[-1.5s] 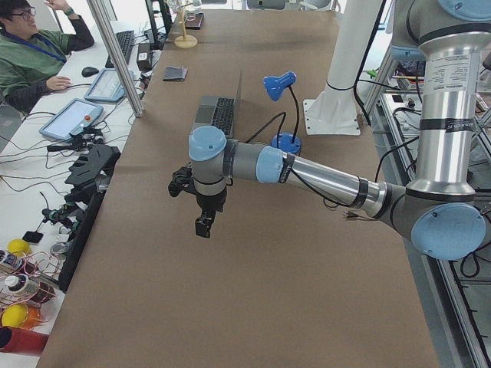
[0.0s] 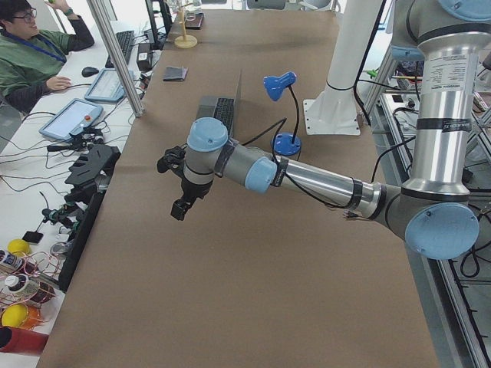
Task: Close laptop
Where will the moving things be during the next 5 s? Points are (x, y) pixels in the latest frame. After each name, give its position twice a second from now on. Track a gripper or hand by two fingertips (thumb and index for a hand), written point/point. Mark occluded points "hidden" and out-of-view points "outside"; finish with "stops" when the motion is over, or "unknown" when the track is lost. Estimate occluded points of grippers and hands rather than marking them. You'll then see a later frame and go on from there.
green-handled grabber stick: (51, 1) (49, 1) (48, 1) (48, 5) (52, 21) (52, 32) (45, 33) (46, 38) (48, 43) (49, 44) (51, 39)
hand on the left: (68, 78)/(72, 84) (68, 78)/(72, 84) (68, 78)/(72, 84) (67, 76)/(71, 82) (63, 69)/(67, 74) (58, 62)/(59, 65) (52, 56)/(48, 56) (52, 57)/(48, 57) stops
hand on the right: (47, 4)/(48, 0) (45, 4)/(47, 0) (44, 5)/(46, 1) (44, 8)/(45, 4) (46, 20)/(42, 15) (47, 33)/(42, 31) (46, 44)/(43, 48) (47, 37)/(42, 38) (47, 31)/(40, 27) (49, 28)/(40, 21) (50, 28)/(42, 20)
robot's left gripper: (181, 217)/(199, 198) (179, 203)/(197, 184) (179, 184)/(196, 165) (195, 160)/(205, 146) (220, 138)/(220, 137) (236, 124)/(236, 124) (248, 112)/(248, 112) (250, 105)/(250, 105) (249, 104)/(249, 104) (249, 104)/(249, 104) (244, 104)/(244, 104)
robot's right gripper: (256, 4)/outside (254, 3)/outside (255, 5)/(252, 2) (253, 9)/(252, 8) (252, 17)/(252, 17) (253, 34)/(253, 34) (257, 51)/(257, 51) (258, 63)/(258, 63) (252, 72)/(252, 72) (246, 74)/(246, 74) (244, 73)/(244, 73)

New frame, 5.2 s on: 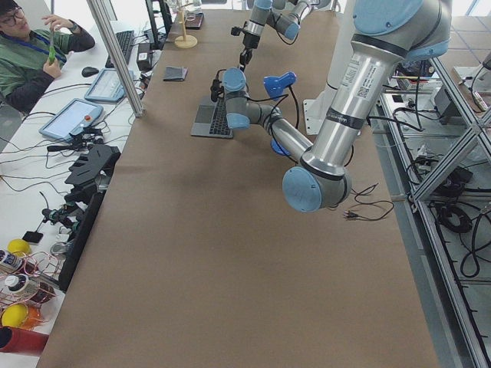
green-handled grabber stick: (52, 37) (50, 37) (49, 37) (48, 31) (47, 24) (47, 17) (58, 17) (71, 20) (71, 22) (67, 24) (57, 25)
hand on the left: (56, 60)/(51, 61) (53, 58)/(48, 60) (49, 56)/(46, 58) (54, 61)/(52, 64) (60, 68)/(61, 72) (67, 74)/(69, 80) stops
hand on the right: (51, 28)/(43, 20) (52, 18)/(46, 11) (54, 7)/(49, 3) (55, 4)/(51, 1) (57, 3)/(54, 0) stops
robot's left gripper: (239, 104)/(239, 104) (227, 104)/(227, 104) (217, 107)/(217, 107) (206, 114)/(206, 114) (198, 125)/(198, 125) (199, 129)/(199, 129) (196, 118)/(196, 118) (191, 139)/(196, 130) (185, 184)/(197, 165) (203, 235)/(215, 212) (212, 257)/(222, 232)
robot's right gripper: (241, 74)/(241, 74) (234, 73)/(234, 73) (226, 74)/(226, 74) (219, 81)/(219, 81) (213, 90)/(213, 90) (211, 93)/(211, 93) (210, 68)/(210, 68) (220, 40)/(220, 38) (238, 17)/(238, 11) (256, 9)/(256, 2) (261, 9)/(261, 1)

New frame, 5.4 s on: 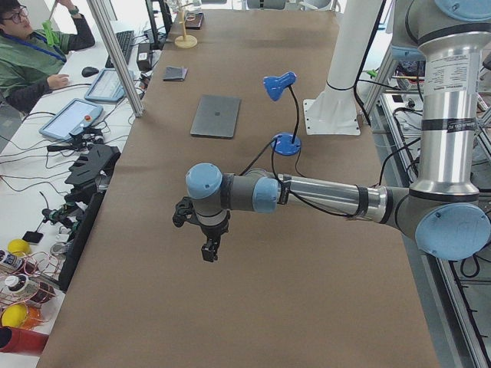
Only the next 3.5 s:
green-handled grabber stick: (50, 25) (43, 25) (37, 26) (39, 32) (42, 36) (47, 37) (53, 38) (56, 38)
hand on the left: (67, 75)/(70, 80) (66, 74)/(68, 79) (64, 72)/(65, 78) (48, 62)/(44, 66) (42, 57)/(35, 59) (50, 61)/(43, 62) (57, 64)/(51, 65) (61, 66)/(56, 67)

